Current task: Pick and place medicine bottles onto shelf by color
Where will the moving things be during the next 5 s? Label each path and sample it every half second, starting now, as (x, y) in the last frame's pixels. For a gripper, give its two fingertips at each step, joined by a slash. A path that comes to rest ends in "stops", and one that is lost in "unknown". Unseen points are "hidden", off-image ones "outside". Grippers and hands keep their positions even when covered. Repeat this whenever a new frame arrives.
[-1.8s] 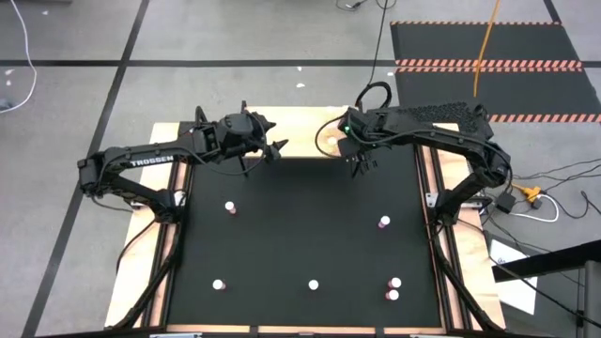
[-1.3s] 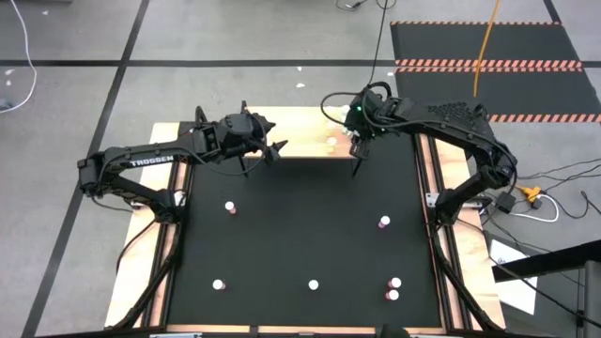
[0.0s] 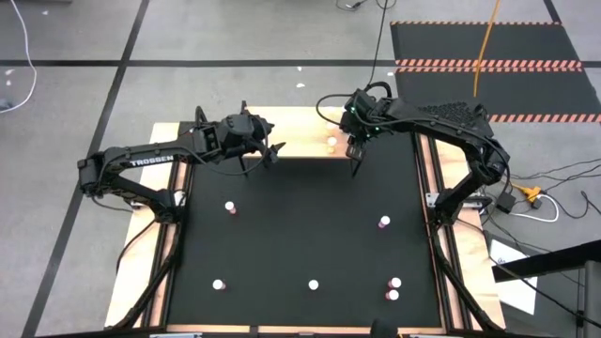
yellow medicine bottle: (332, 145) (332, 145) (332, 145) (338, 165) (335, 188) stops
blue medicine bottle: (350, 137) (350, 137) (349, 139) (339, 131) (324, 133) (316, 138) (314, 140) (319, 155) (328, 181) (334, 197) (336, 200)
left gripper: (285, 143)/(274, 125) (287, 145)/(276, 127) (285, 140)/(274, 122) (298, 146)/(291, 128) (315, 155)/(310, 135) (317, 157)/(312, 138) (318, 152)/(313, 140) (318, 148)/(313, 141) (316, 149)/(313, 142) (316, 151)/(314, 143) (318, 157)/(314, 145)
right gripper: (347, 147)/(343, 132) (346, 146)/(343, 133) (347, 145)/(344, 133) (335, 131)/(340, 122) (318, 132)/(324, 120) (313, 139)/(318, 125) (310, 142)/(315, 128) (312, 141)/(315, 127) (317, 140)/(317, 126) (323, 147)/(321, 133) (333, 163)/(332, 149)

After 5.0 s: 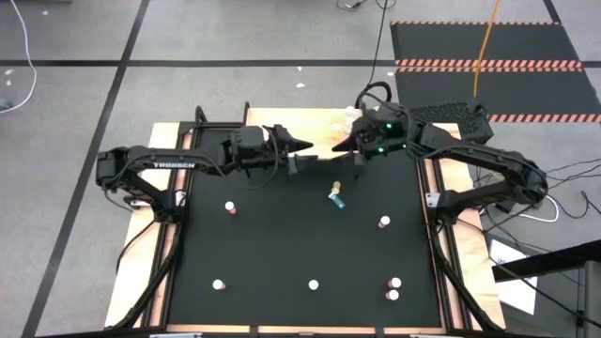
blue medicine bottle: (336, 200) (336, 200) (336, 200) (336, 200) (336, 200) (336, 199) (334, 202) (331, 196) (337, 176) (339, 169) (341, 164)
left gripper: (318, 157)/(314, 145) (334, 158)/(332, 145) (334, 162)/(333, 150) (310, 177)/(311, 166) (295, 195)/(297, 181) (285, 202)/(289, 189) (286, 203)/(290, 189) (286, 203)/(289, 190) (315, 181)/(316, 174) (327, 174)/(327, 166) (333, 172)/(333, 160)
right gripper: (333, 163)/(332, 149) (342, 168)/(339, 155) (350, 180)/(348, 166) (350, 200)/(350, 184) (342, 208)/(343, 192) (336, 207)/(340, 193) (335, 207)/(338, 197) (331, 202)/(336, 193) (337, 186)/(341, 176) (340, 179)/(343, 169) (340, 175)/(344, 164)

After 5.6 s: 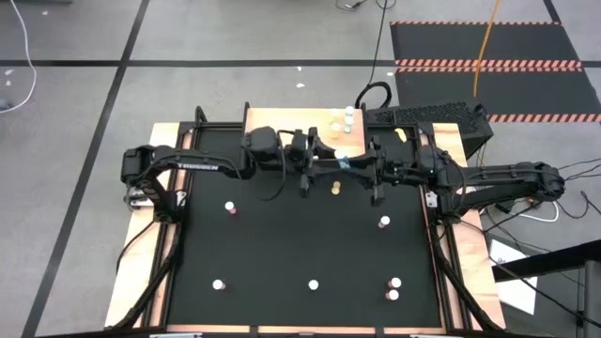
blue medicine bottle: (343, 160) (341, 158) (339, 156) (337, 158) (335, 172) (333, 177) (333, 175) (334, 171) (339, 160) (355, 137) (353, 138)
left gripper: (341, 170)/(340, 153) (341, 166)/(340, 151) (341, 161)/(339, 150) (341, 161)/(339, 152) (338, 176)/(339, 167) (337, 181)/(338, 172) (337, 181)/(338, 170) (333, 182)/(336, 165) (329, 183)/(332, 161) stops
right gripper: (341, 170)/(345, 160) (341, 170)/(344, 160) (340, 169)/(343, 160) (345, 166)/(348, 155) (342, 173)/(342, 154) (331, 182)/(330, 164) (330, 180)/(330, 168) (332, 175)/(332, 164) (338, 162)/(339, 151) (350, 140)/(353, 130) (347, 140)/(351, 130)

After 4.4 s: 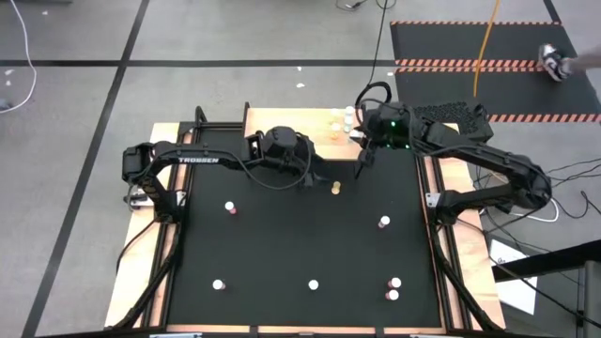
left gripper: (329, 181)/(331, 161) (329, 180)/(331, 161) (328, 181)/(329, 162) (326, 182)/(328, 162) (324, 197)/(326, 176) (331, 199)/(332, 180) (335, 195)/(335, 178) (335, 195)/(335, 180) (336, 194)/(336, 181) stops
right gripper: (350, 140)/(354, 130) (347, 141)/(351, 131) (347, 139)/(352, 127) (346, 137)/(353, 123) (355, 134)/(362, 117) (360, 151)/(367, 134) (360, 151)/(367, 135) (360, 152)/(367, 136) (360, 154)/(367, 139) (362, 156)/(368, 140) (362, 160)/(368, 145)

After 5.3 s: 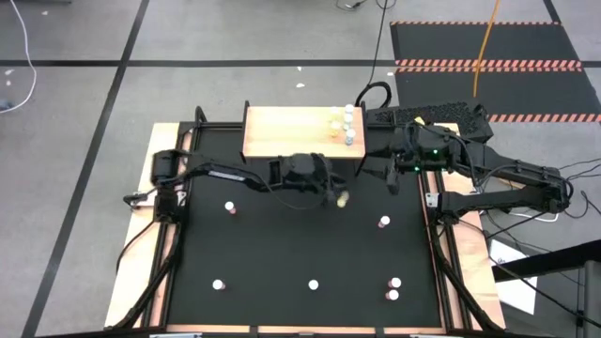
yellow medicine bottle: (343, 199) (334, 217) (334, 217) (334, 217) (334, 217) (335, 221) (336, 227) (336, 227) (336, 227) (339, 226) (341, 226)
left gripper: (347, 191)/(347, 183) (328, 177)/(328, 171) (327, 212)/(328, 198) (328, 224)/(330, 210) (330, 222)/(331, 212) (333, 215)/(334, 208) (335, 212)/(336, 204) (330, 226)/(332, 213) (332, 233)/(333, 222) (337, 217)/(338, 208) (343, 201)/(344, 193)
right gripper: (362, 170)/(365, 154) (364, 165)/(370, 151) (358, 185)/(363, 175) (356, 193)/(361, 185) (356, 193)/(361, 185) (358, 193)/(363, 185) (362, 194)/(365, 186) (362, 197)/(365, 189) (362, 200)/(365, 192) (367, 194)/(370, 186) (371, 187)/(375, 181)

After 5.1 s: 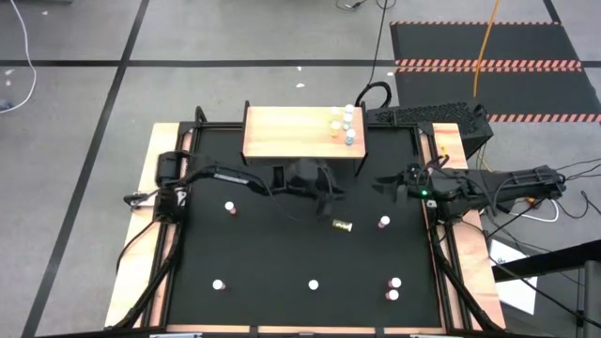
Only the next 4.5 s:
yellow medicine bottle: (342, 225) (342, 225) (345, 221) (349, 211) (354, 174) (348, 141) stops
left gripper: (345, 198)/(345, 191) (334, 230)/(337, 216) (339, 223)/(340, 216) (343, 215)/(344, 207) (348, 178)/(347, 170) (346, 148)/(343, 139) stops
right gripper: (372, 186)/(376, 179) (368, 192)/(372, 185) (367, 194)/(372, 187) (369, 192)/(373, 185) (376, 183)/(377, 175) (379, 153)/(381, 141) (357, 147)/(362, 128) (352, 145)/(356, 128) stops

